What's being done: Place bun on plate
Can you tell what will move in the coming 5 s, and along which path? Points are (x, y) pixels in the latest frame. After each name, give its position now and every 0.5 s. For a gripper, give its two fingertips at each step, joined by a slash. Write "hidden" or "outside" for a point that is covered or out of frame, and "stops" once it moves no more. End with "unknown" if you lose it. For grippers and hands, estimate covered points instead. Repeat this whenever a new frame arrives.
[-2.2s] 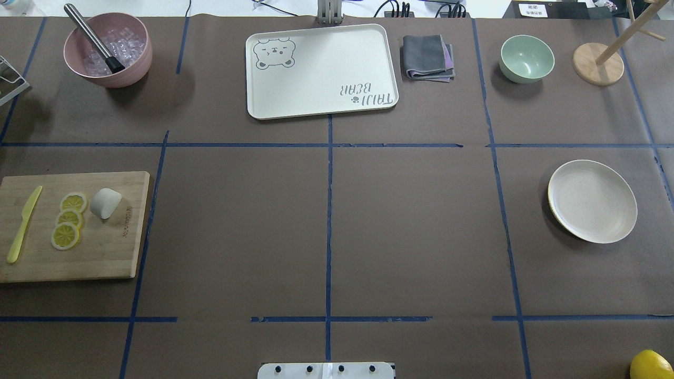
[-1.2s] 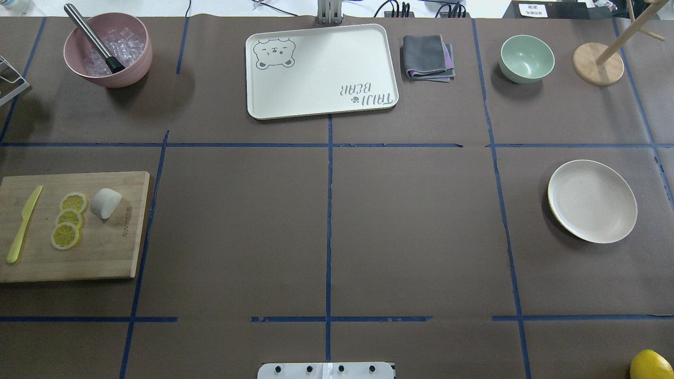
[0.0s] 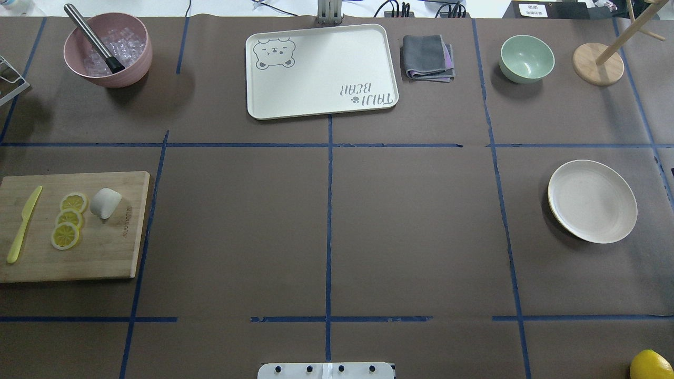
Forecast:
round cream plate: (592, 201) (592, 201) (592, 201) (592, 201) (584, 197) (533, 194) (453, 193) (373, 191) (334, 192) (333, 196) (333, 199)
robot's right gripper: outside (622, 179)/(654, 184) (610, 188)/(642, 194) (609, 196)/(639, 201) (615, 200)/(625, 202) (588, 178)/(590, 178) (490, 151)/(492, 152) (393, 183)/(395, 184) (371, 208)/(373, 209) (369, 209)/(375, 212) (388, 175)/(417, 191)

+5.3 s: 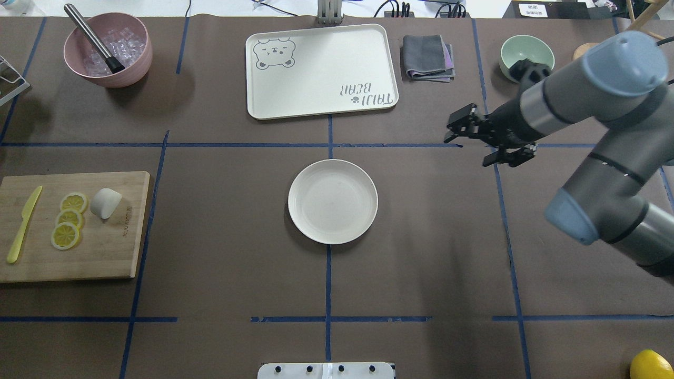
white bun: (105, 203) (105, 203) (105, 203) (105, 203) (105, 203) (105, 203) (109, 202) (115, 201) (139, 188) (231, 206) hidden
robot's left gripper: outside (22, 180)/(55, 193) (80, 178)/(110, 194) (90, 185)/(121, 198) (90, 191)/(122, 203) (94, 197)/(125, 209) (97, 202)/(122, 212) (110, 203)/(123, 208) (143, 189)/(155, 193) (264, 219)/(277, 220) (327, 226)/(341, 225)
robot's right gripper: (445, 142)/(480, 163) (589, 137)/(626, 149) (662, 159)/outside outside stops

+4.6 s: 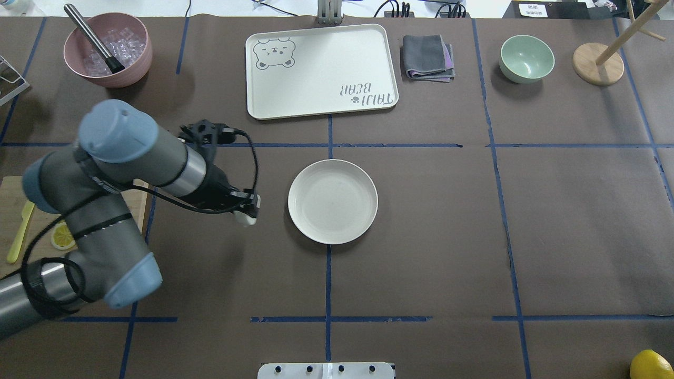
white bun: (245, 210) hidden hidden hidden hidden hidden hidden (336, 206) stops
robot's left gripper: (281, 224)/(294, 224) (328, 225)/(343, 225) (325, 214)/(339, 214) (328, 210)/(342, 210) (331, 208)/(345, 208) (328, 208)/(346, 208) (320, 201)/(349, 201) (254, 181)/(293, 184) (115, 175)/(152, 188) outside/(10, 182) outside

